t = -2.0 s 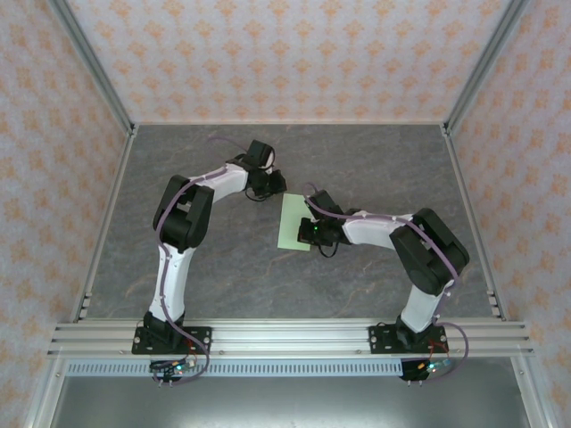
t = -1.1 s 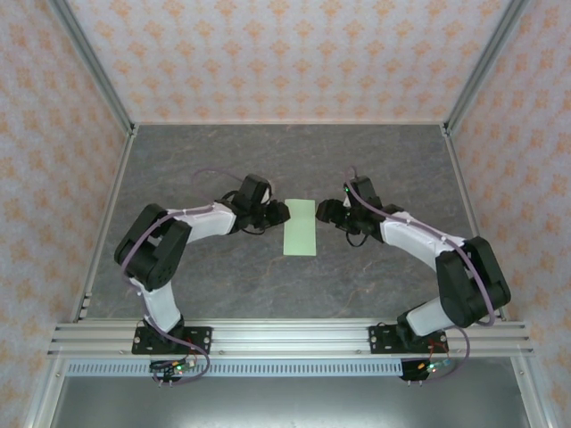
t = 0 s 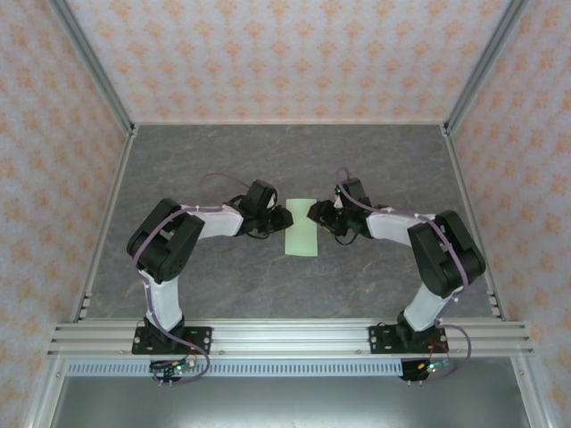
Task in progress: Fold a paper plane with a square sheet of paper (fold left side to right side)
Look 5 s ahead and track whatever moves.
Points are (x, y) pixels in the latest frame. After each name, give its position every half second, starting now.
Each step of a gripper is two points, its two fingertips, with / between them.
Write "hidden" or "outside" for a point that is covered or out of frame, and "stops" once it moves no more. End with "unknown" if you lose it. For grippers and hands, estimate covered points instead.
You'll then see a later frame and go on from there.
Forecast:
robot's left gripper: (286, 224)/(291, 222) (286, 224)/(291, 222) (286, 224)/(291, 222) (285, 224)/(291, 222) (278, 209)/(290, 206) (269, 228)/(284, 232) (289, 243)/(305, 253) (295, 237)/(313, 247) (298, 240)/(304, 244) stops
robot's right gripper: (310, 216)/(321, 223) (305, 198)/(318, 204) (305, 201)/(319, 207) (305, 201)/(315, 205) (308, 203)/(312, 205) (308, 202)/(309, 202) (309, 206)/(310, 206) (309, 206)/(310, 206) (309, 206)/(310, 206) (305, 201)/(313, 204) (323, 187)/(336, 191)

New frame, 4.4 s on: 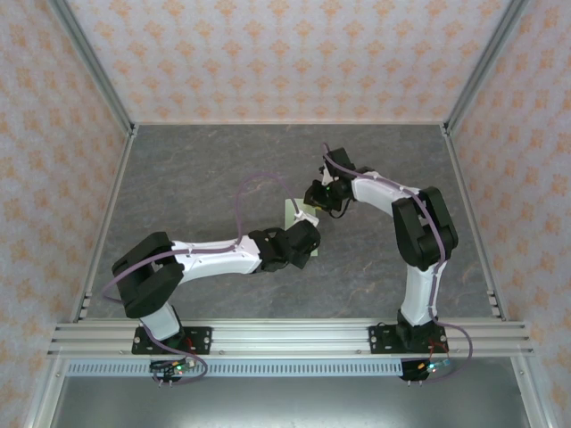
robot's left gripper: (300, 242)/(301, 243) (301, 243)/(301, 243) (300, 240)/(300, 240) (296, 239)/(296, 239) (287, 235)/(287, 235) stops
robot's right gripper: (306, 203)/(312, 206) (316, 181)/(332, 186) (326, 244)/(327, 244) (317, 245)/(317, 245) stops

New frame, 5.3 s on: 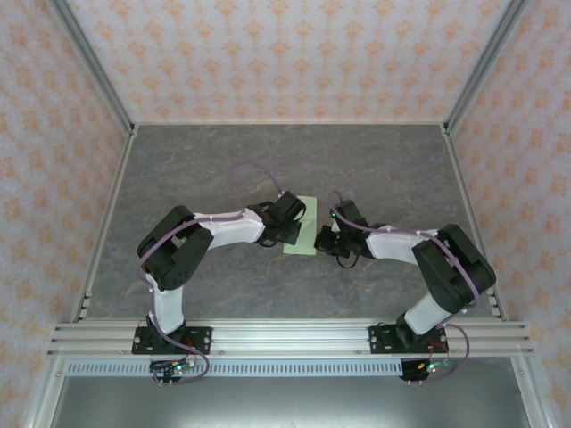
robot's left gripper: (288, 231)/(288, 231) (288, 231)/(289, 231) (288, 231)/(289, 231) (288, 231)/(289, 231) (281, 223)/(288, 226) (294, 242)/(300, 244) (293, 245)/(298, 246) (290, 247)/(294, 248) stops
robot's right gripper: (317, 245)/(317, 245) (307, 224)/(307, 224) (297, 223)/(298, 224) (301, 228)/(302, 229) (301, 228)/(302, 229) (301, 228)/(302, 229) (302, 228)/(302, 229) (302, 229)/(302, 229) (304, 224)/(305, 224) (296, 232)/(297, 232) (296, 236)/(297, 236)

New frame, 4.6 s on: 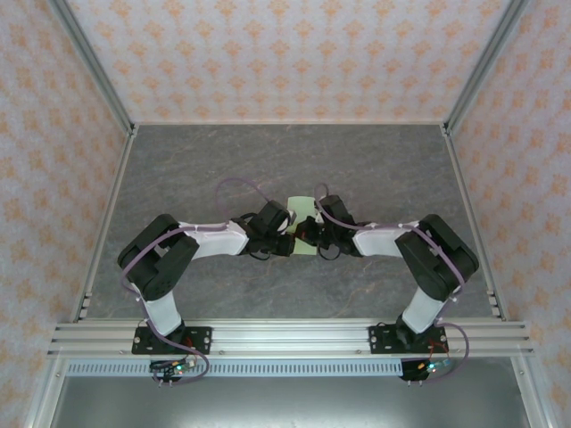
robot's left gripper: (291, 247)/(291, 247) (291, 247)/(292, 247) (291, 246)/(292, 246) (291, 246)/(292, 246) (291, 246)/(292, 246) (293, 247)/(293, 247) (295, 241)/(296, 241) (294, 243)/(294, 243) (283, 254)/(284, 254) (267, 248)/(275, 248) (282, 228)/(293, 228)
robot's right gripper: (296, 233)/(296, 233) (296, 236)/(297, 236) (306, 229)/(306, 229) (319, 220)/(319, 220) (306, 223)/(307, 223) (306, 226)/(306, 226) (306, 226)/(306, 227) (306, 227)/(307, 227) (306, 227)/(307, 227) (305, 221)/(314, 224) (325, 227)/(343, 232)

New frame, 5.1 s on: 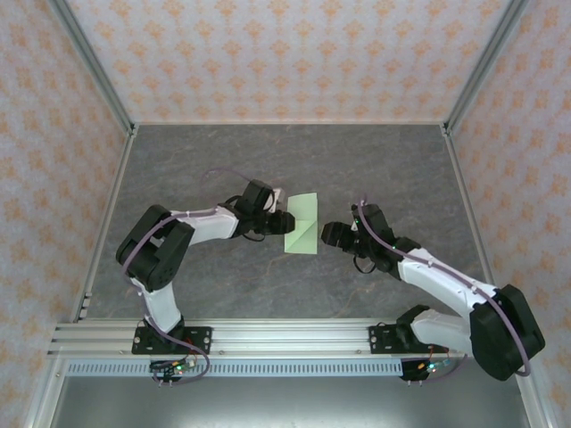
light green paper sheet: (302, 224) (301, 224) (301, 224) (302, 224) (300, 224) (302, 219) (306, 177) (292, 162) (279, 165) (276, 169) (272, 173)
robot's left gripper: (285, 226)/(294, 226) (287, 222)/(289, 222) (285, 223)/(287, 222) (283, 223)/(289, 223) (285, 223)/(286, 223) (258, 218)/(273, 214) (236, 203)/(253, 197) (242, 196)/(252, 193) (248, 195)/(257, 192) (258, 196)/(263, 194) (262, 197)/(264, 197)
robot's right gripper: (325, 232)/(343, 238) (305, 225)/(319, 231) (297, 220)/(307, 226) (304, 216)/(317, 223) (302, 224)/(313, 231) (303, 216)/(304, 216) (312, 175)/(312, 175) (297, 163)/(297, 163) (280, 167)/(280, 167) (273, 168)/(273, 168) (273, 169)/(273, 170)

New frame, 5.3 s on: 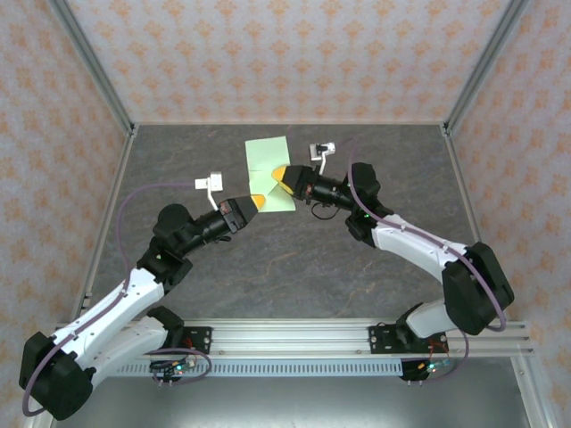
light green paper sheet: (269, 175) (262, 198) (271, 204) (275, 216) (278, 225) (283, 226) stops
robot's left gripper: (263, 198)/(264, 198) (257, 218)/(257, 218) (266, 228)/(266, 228) (275, 235)/(275, 235) (283, 241)/(286, 244) (289, 242)/(300, 253) (260, 225)/(280, 232) (246, 229)/(267, 226) (259, 226)/(277, 221) (261, 230)/(279, 224) (262, 230)/(277, 224)
robot's right gripper: (273, 174)/(273, 175) (319, 182)/(337, 190) (370, 200)/(405, 212) (393, 207)/(429, 221) (397, 211)/(434, 225) (398, 212)/(435, 225) (373, 212)/(407, 223) (299, 218)/(318, 226) (279, 196)/(296, 203) (283, 203)/(300, 208) (283, 205)/(300, 210)

